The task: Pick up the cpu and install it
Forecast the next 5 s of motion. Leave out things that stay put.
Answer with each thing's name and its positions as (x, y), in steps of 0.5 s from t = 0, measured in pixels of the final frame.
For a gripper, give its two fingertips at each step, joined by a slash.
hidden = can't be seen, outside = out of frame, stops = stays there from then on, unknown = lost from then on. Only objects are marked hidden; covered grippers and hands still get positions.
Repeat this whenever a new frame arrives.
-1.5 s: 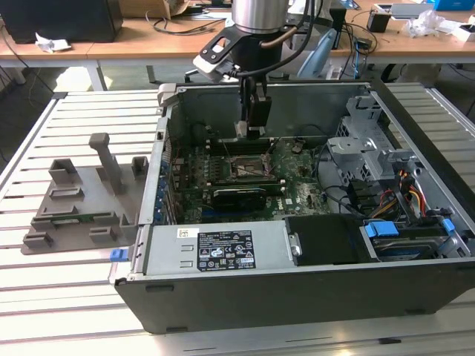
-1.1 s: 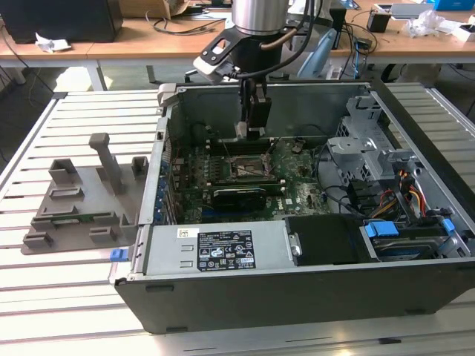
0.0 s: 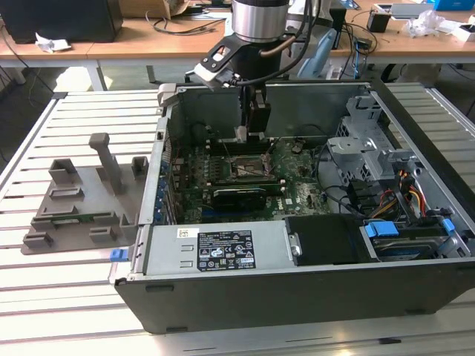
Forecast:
silver square CPU: (247, 134) (247, 136) (247, 137) (247, 137) (247, 139) (247, 143) (247, 148) (248, 153) (248, 158) (248, 162) (248, 163)
gripper: (255, 144)/(251, 130) (255, 146)/(251, 131) (254, 147)/(251, 132) (254, 146)/(250, 132) (254, 150)/(250, 135) (253, 152)/(250, 138) (253, 156)/(250, 142) (253, 162)/(250, 148) (253, 167)/(250, 152) (253, 173)/(250, 159) (253, 174)/(251, 159)

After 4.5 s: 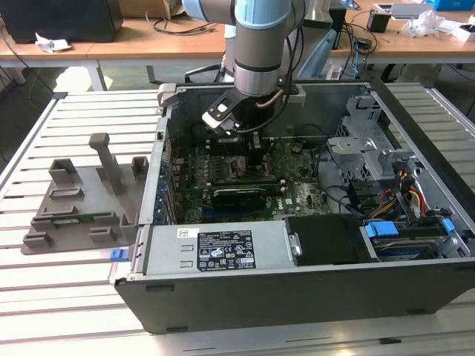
gripper: (253, 173)/(250, 159) (253, 174)/(251, 159) (253, 174)/(250, 160) (253, 175)/(250, 161) (253, 175)/(250, 161) (253, 176)/(250, 159) (253, 176)/(250, 159) (253, 173)/(250, 156) (253, 168)/(251, 152) (253, 161)/(251, 155) (252, 159)/(252, 159)

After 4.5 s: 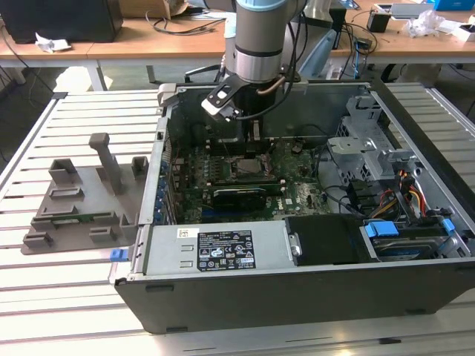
gripper: (253, 161)/(251, 155) (252, 159)/(252, 159) (253, 157)/(253, 157) (254, 140)/(254, 139) (254, 135)/(254, 135) (254, 135)/(254, 135) (254, 135)/(254, 135) (256, 135)/(256, 135) (271, 135)/(271, 135) (293, 140)/(293, 139) (295, 144)/(295, 144)

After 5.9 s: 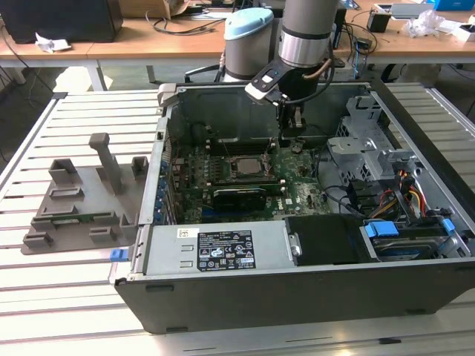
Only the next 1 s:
gripper: (284, 148)/(284, 148) (275, 148)/(275, 148) (270, 150)/(270, 149)

